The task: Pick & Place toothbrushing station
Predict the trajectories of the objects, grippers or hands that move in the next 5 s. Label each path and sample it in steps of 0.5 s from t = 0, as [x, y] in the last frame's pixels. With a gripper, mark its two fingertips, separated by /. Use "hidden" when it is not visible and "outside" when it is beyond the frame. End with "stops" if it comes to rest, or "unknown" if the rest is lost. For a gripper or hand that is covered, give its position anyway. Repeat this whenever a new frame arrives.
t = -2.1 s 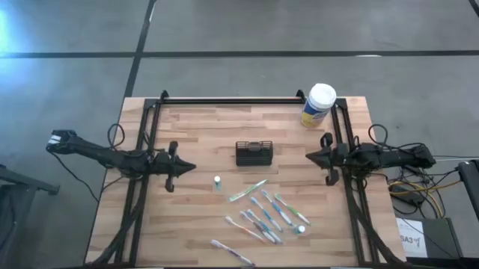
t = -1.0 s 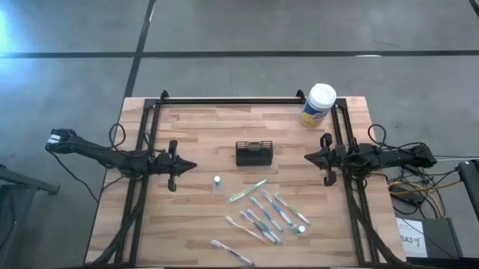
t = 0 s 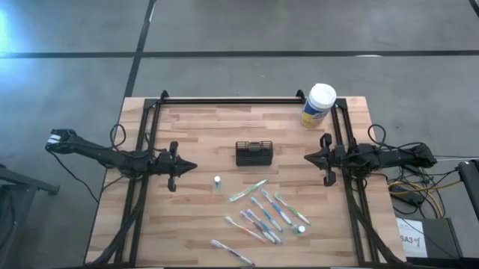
robot's right gripper: [304, 157]/[304, 157] [310, 151]/[310, 151] [301, 157]/[301, 157] [312, 180]/[312, 179] [312, 201]/[311, 200] [309, 221]/[307, 212] [306, 237]/[302, 224] [302, 236]/[299, 223] stops

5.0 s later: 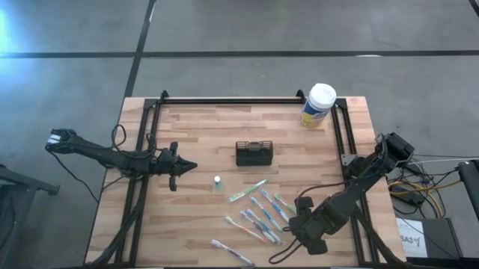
teal toothpaste tube with white cap: hidden hidden hidden [295, 237] [292, 233] [287, 227] [282, 204] [278, 173] [272, 156] [263, 147] [257, 143]
robot's right gripper: [302, 237]/[298, 225] [301, 233]/[299, 229] [299, 236]/[298, 231] [297, 241]/[295, 235] [297, 241]/[294, 236] [291, 237]/[288, 231] [285, 204]/[284, 199] [282, 174]/[283, 169] [273, 153]/[274, 149] [260, 150]/[261, 146] [256, 141]/[257, 136]

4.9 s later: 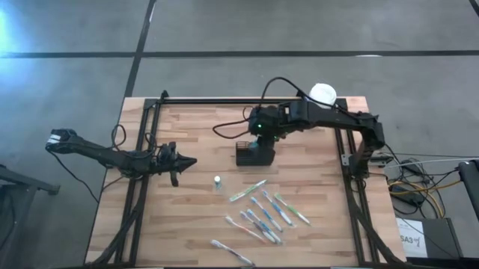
teal toothpaste tube with white cap: [257, 143] [257, 143] [271, 143] [278, 137] [271, 139] [266, 140] hidden hidden hidden hidden hidden
robot's right gripper: [258, 141]/[259, 137] [258, 142]/[259, 138] [273, 143]/[274, 138] [278, 137]/[280, 133] [272, 140]/[274, 136] [267, 140]/[269, 138] [250, 146]/[253, 143] [245, 147]/[248, 144] [249, 149]/[251, 145] stops

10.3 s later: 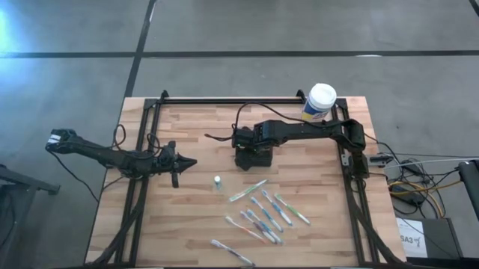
robot's right gripper: [249, 152]/[251, 149] [248, 152]/[251, 149] [249, 153]/[251, 150] [250, 156]/[253, 153] [250, 157]/[253, 154] [248, 158]/[253, 153] [248, 157]/[253, 151] [245, 149]/[250, 142] [255, 148]/[256, 141] [287, 144]/[287, 144] [306, 146]/[306, 146]

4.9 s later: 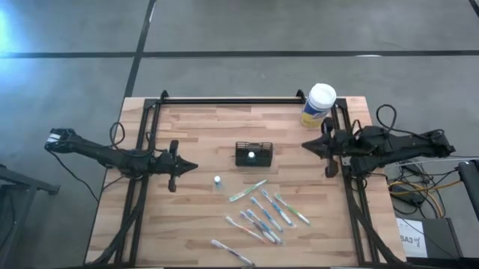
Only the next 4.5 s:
robot's left gripper: [197, 165]/[197, 166] [197, 164]/[197, 165] [196, 153]/[196, 153] [205, 160]/[205, 160] [215, 164]/[217, 173] [207, 165]/[213, 173] [215, 170]/[222, 177] [216, 173]/[223, 179] [217, 175]/[224, 182] [216, 177]/[223, 184]
robot's right gripper: [302, 146]/[302, 146] [310, 150]/[310, 150] [308, 155]/[308, 155] stops

